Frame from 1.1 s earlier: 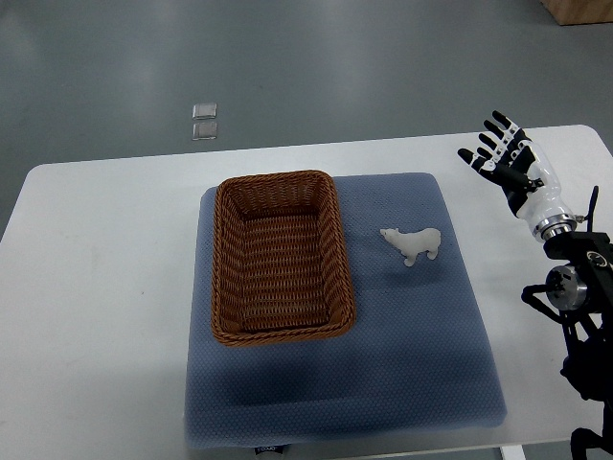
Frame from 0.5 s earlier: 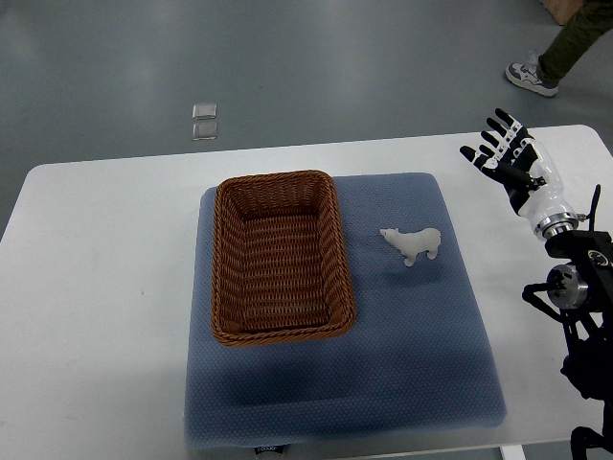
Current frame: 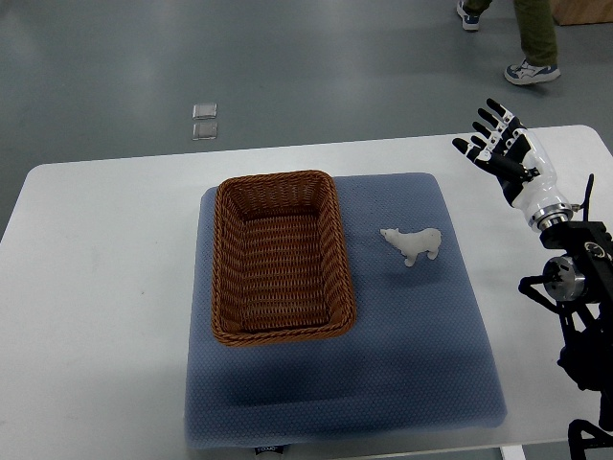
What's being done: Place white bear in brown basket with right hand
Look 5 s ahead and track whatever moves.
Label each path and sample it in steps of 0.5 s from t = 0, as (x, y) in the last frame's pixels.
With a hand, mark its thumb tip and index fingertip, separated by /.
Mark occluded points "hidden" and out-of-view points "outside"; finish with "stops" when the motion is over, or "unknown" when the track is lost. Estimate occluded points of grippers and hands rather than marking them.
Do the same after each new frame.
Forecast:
white toy bear: (413, 245) (413, 245) (413, 245) (413, 245) (413, 245) (413, 245) (413, 245) (412, 243) (408, 229) (372, 222) (291, 234)
black and white robot hand: (454, 142)/(488, 101) (450, 143)/(479, 101) (445, 140)/(472, 94) (439, 154)/(457, 98) (429, 218)/(416, 145) (431, 268)/(394, 204) (434, 263)/(400, 211) (427, 260)/(398, 223) (420, 243)/(399, 213) (384, 232)/(365, 208) (307, 243)/(284, 217)

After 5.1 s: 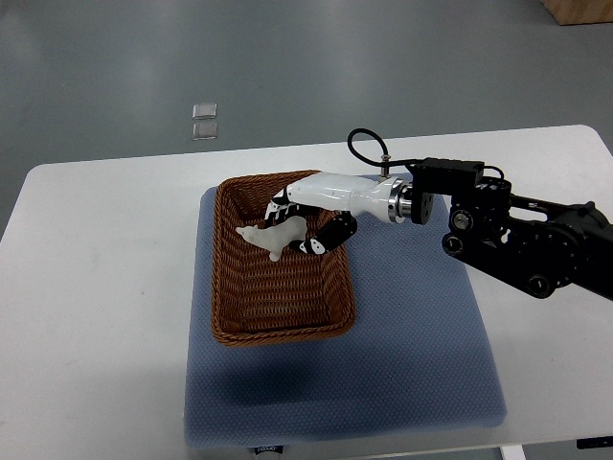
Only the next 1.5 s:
white toy bear: (274, 237) (272, 256) (281, 270) (281, 270)
black and white robot hand: (291, 245)/(267, 218) (296, 243)/(267, 207) (319, 205)/(282, 143) (388, 128)/(399, 66)

